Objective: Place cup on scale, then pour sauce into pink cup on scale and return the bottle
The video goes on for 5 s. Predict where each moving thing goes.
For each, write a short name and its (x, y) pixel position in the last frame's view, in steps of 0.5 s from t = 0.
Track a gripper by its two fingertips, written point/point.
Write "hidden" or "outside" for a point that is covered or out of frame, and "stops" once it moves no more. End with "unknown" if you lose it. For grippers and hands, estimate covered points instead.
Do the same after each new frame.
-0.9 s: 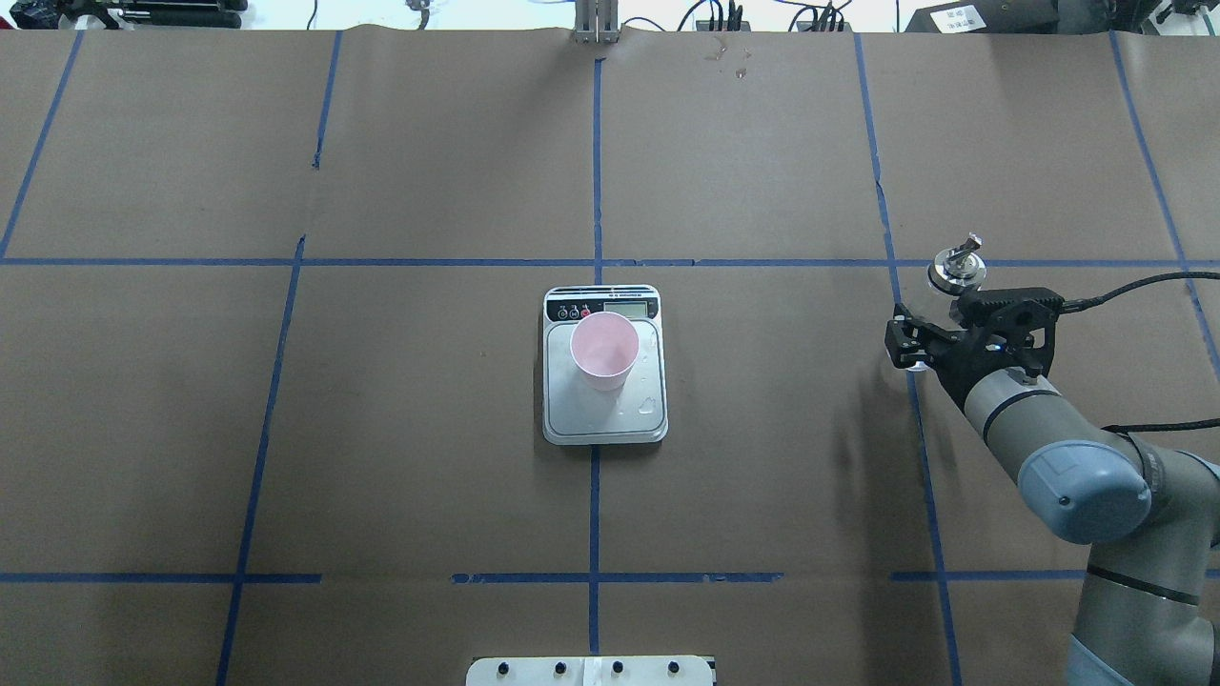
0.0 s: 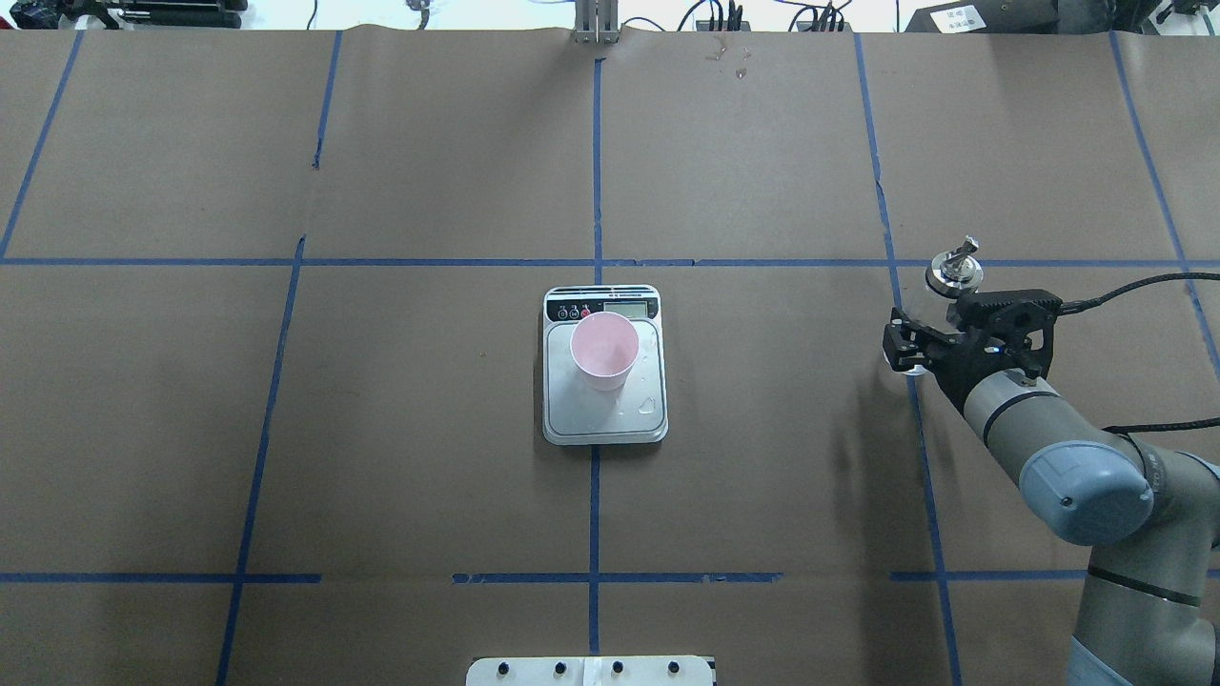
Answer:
robot's right gripper: (895, 312)/(945, 308) (893, 315)/(947, 311) (889, 318)/(955, 313) (893, 334)/(966, 327) (903, 371)/(974, 363) (922, 407)/(993, 397) (948, 452)/(1022, 440) (966, 486)/(1047, 474) (991, 473)/(1078, 469) (1038, 407)/(1127, 403) (1135, 301)/outside

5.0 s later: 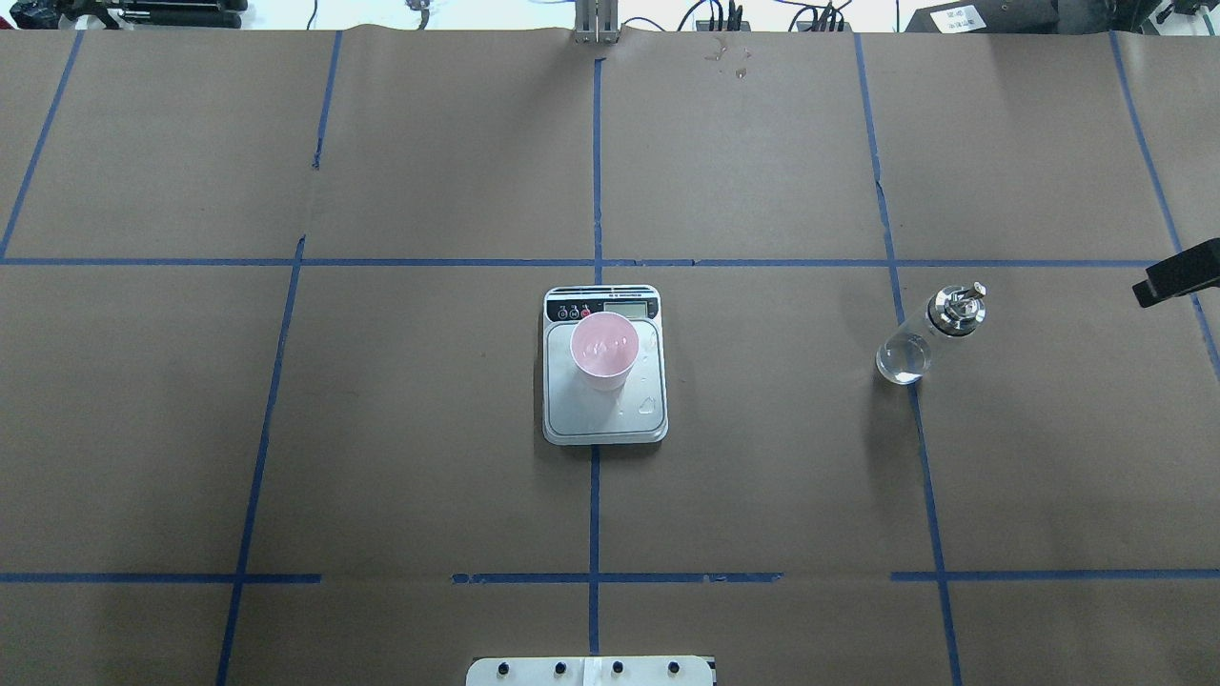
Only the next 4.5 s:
robot's right gripper: (1145, 295)/outside outside outside outside outside outside outside outside outside outside

